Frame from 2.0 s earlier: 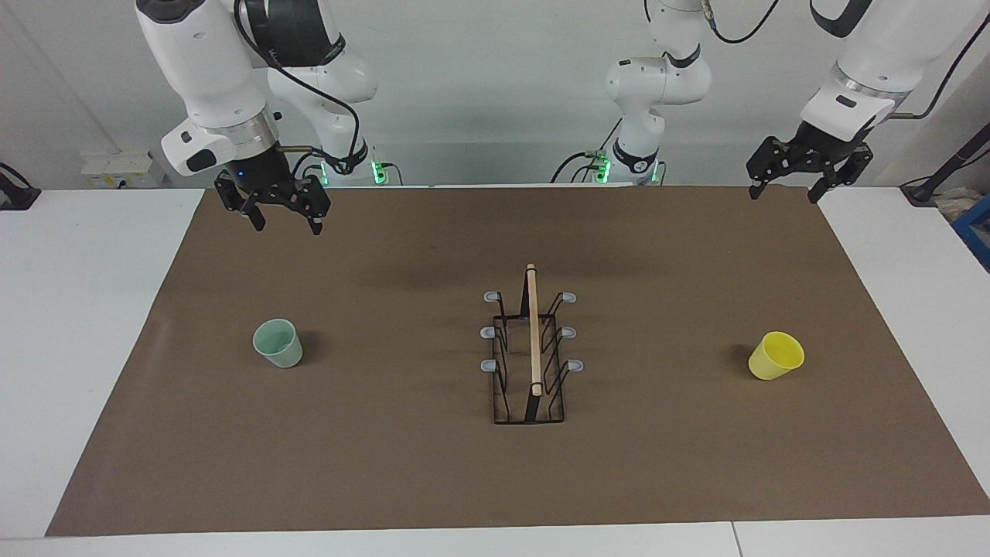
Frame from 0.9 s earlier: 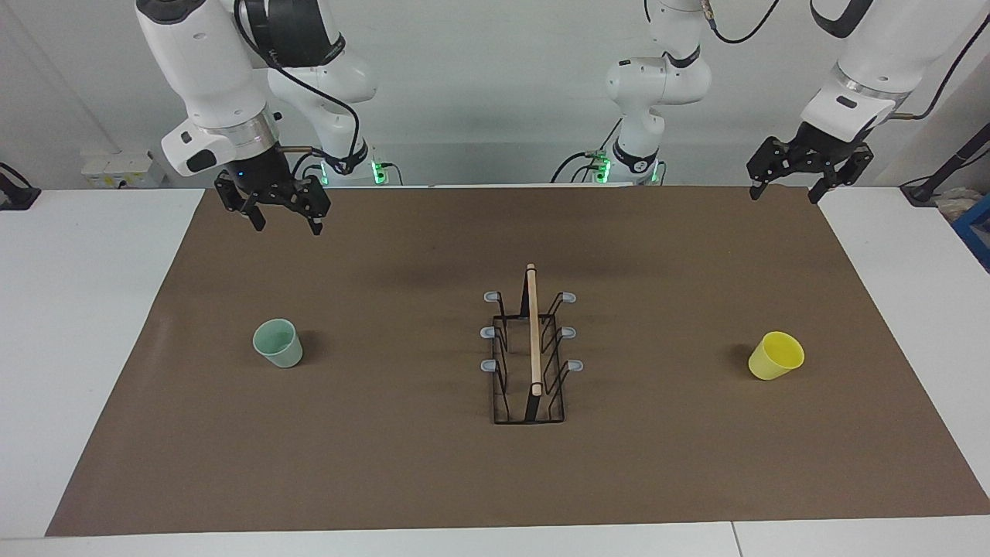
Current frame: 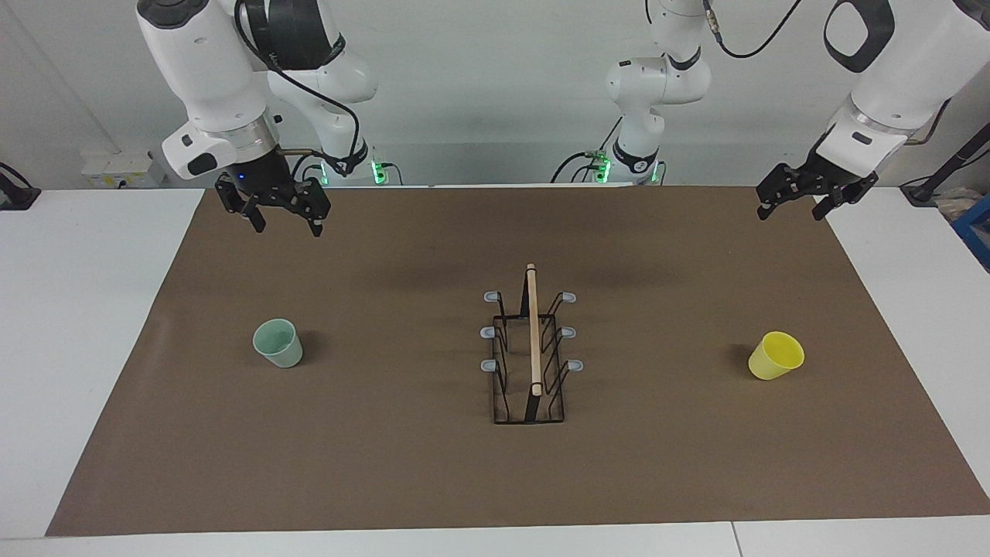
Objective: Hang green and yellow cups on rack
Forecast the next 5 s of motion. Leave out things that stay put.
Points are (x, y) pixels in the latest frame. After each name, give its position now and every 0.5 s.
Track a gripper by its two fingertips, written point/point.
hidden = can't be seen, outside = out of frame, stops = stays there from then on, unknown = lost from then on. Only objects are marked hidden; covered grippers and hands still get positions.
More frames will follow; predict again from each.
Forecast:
yellow cup: (775, 356) (775, 356) (775, 356) (775, 356) (775, 356) (774, 356) (772, 356) (772, 356) (771, 356) (777, 353) (769, 320)
robot's left gripper: (765, 216)/(816, 216) (795, 252)/(843, 247) (815, 291)/(849, 275) (817, 341)/(825, 309) (839, 372)/(820, 331) (835, 385)/(806, 346) (802, 381)/(771, 345) (787, 374)/(756, 338) (777, 382)/(744, 349) (780, 378)/(754, 353) (776, 346)/(752, 320)
robot's right gripper: (263, 229)/(316, 233) (246, 225)/(301, 228) (193, 230)/(253, 225) (183, 245)/(239, 228) (214, 282)/(245, 248) (231, 311)/(248, 271) (259, 335)/(270, 296) (275, 351)/(284, 313) (286, 358)/(293, 320) (292, 362)/(299, 325) (296, 364)/(302, 328)

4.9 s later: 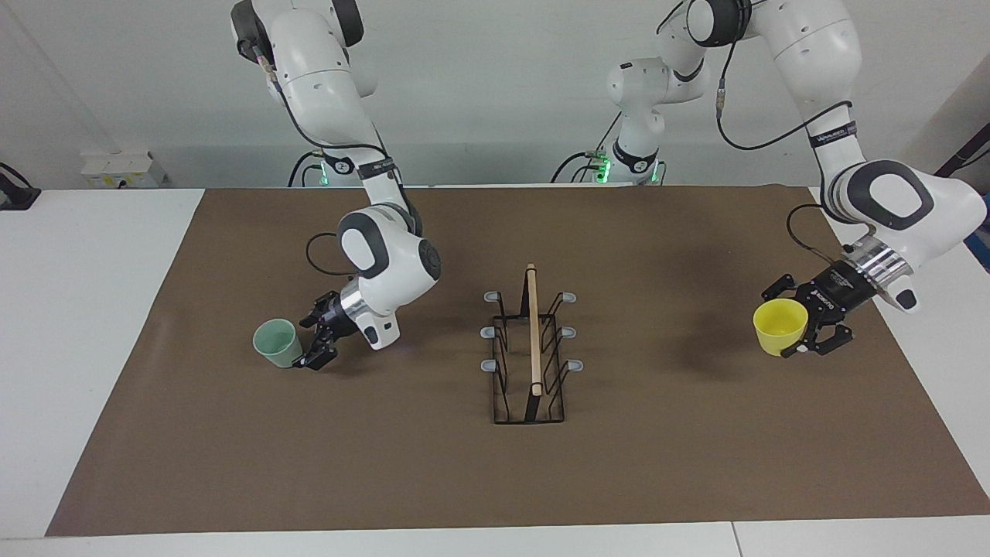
green cup: (278, 344) (278, 344) (278, 344) (274, 342) (268, 341) (269, 338) (271, 333) (287, 317) (315, 307) (359, 307) (391, 299)
yellow cup: (780, 326) (727, 292) (671, 289) (634, 291) (620, 298) (600, 301) (578, 294) (558, 311) stops
robot's left gripper: (782, 354)/(757, 327) (731, 320)/(718, 296) (673, 315)/(674, 293) (633, 316)/(641, 296) (621, 319)/(636, 302) (598, 322)/(615, 305) (580, 311)/(597, 293) (566, 304)/(591, 280) (589, 298)/(618, 273) (660, 311)/(690, 283) (711, 308)/(746, 282)
robot's right gripper: (296, 364)/(303, 328) (288, 368)/(292, 332) (282, 370)/(284, 334) (274, 370)/(275, 333) (266, 365)/(268, 339) (265, 363)/(266, 337) (265, 361)/(272, 335) (279, 338)/(296, 314) (299, 326)/(319, 304) (342, 327)/(365, 305) (379, 317)/(407, 293)

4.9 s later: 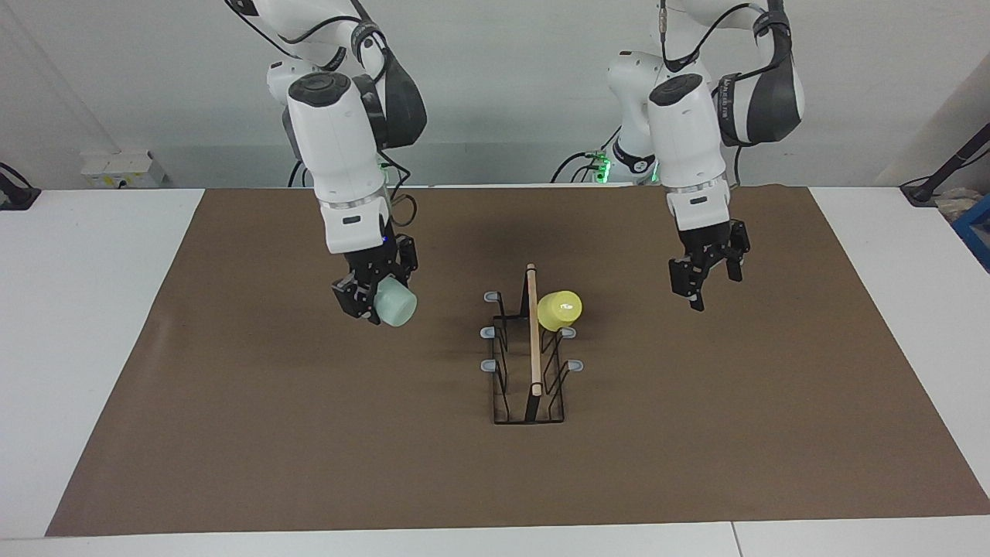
green cup: (390, 302) (395, 289) (404, 277) (449, 264) (485, 263) (489, 275) (497, 281) (498, 284) (494, 292) (492, 294) (494, 305)
robot's left gripper: (699, 308)/(734, 281) (759, 307)/(799, 286) (780, 292)/(824, 278) (771, 267)/(816, 260) (785, 233)/(835, 229) (770, 211)/(822, 210) (763, 194)/(816, 195) (759, 191)/(811, 193) stops
robot's right gripper: (375, 323)/(402, 300) (390, 311)/(418, 283) (403, 308)/(428, 275) (445, 290)/(471, 260) (487, 287)/(511, 260) (488, 297)/(511, 272) (499, 304)/(521, 279) (502, 303)/(523, 279) (497, 310)/(516, 286) (495, 312)/(515, 289) (485, 316)/(513, 284)

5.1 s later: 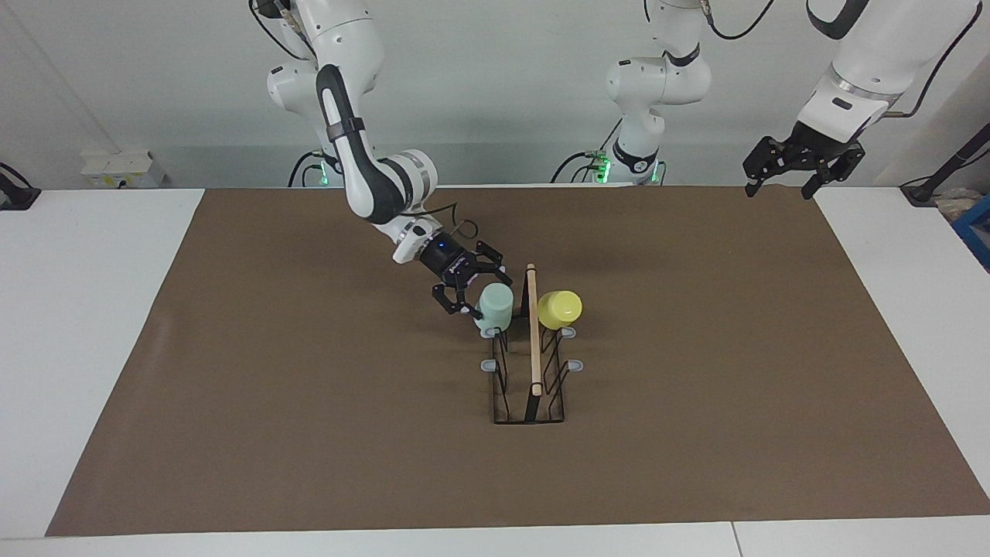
robot's right gripper: (483, 317)/(511, 285) (485, 307)/(516, 277) (471, 286)/(508, 259) (462, 293)/(493, 271) (458, 301)/(477, 284) (439, 312)/(453, 294) (411, 315)/(416, 291) (389, 308)/(393, 274) (347, 295)/(366, 256) (320, 291)/(352, 256) (303, 276)/(344, 247)

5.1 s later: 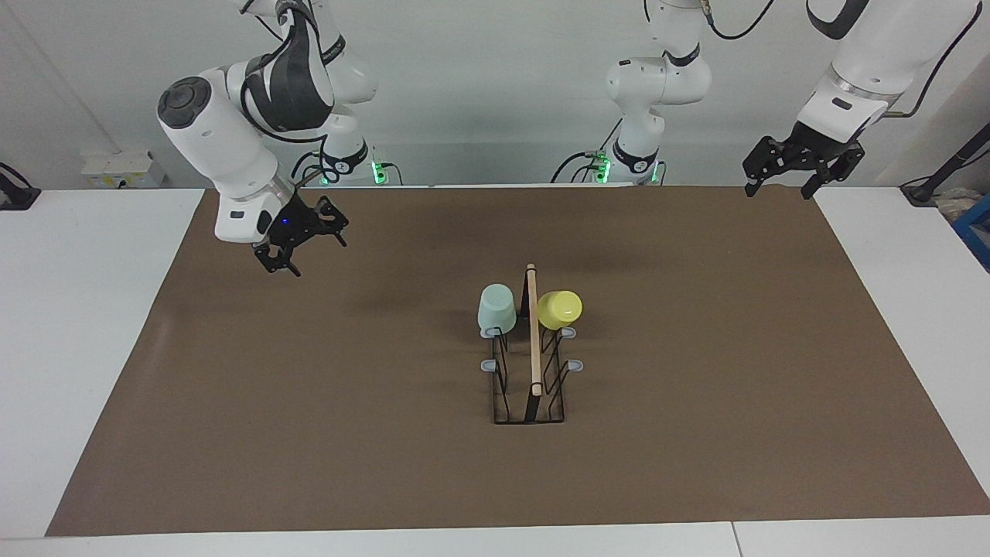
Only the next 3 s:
robot's right gripper: (299, 272)/(341, 246) (272, 270)/(317, 247) (271, 260)/(319, 249) (272, 257)/(320, 250) (263, 258)/(312, 254) (257, 262)/(307, 259) (253, 262)/(303, 259)

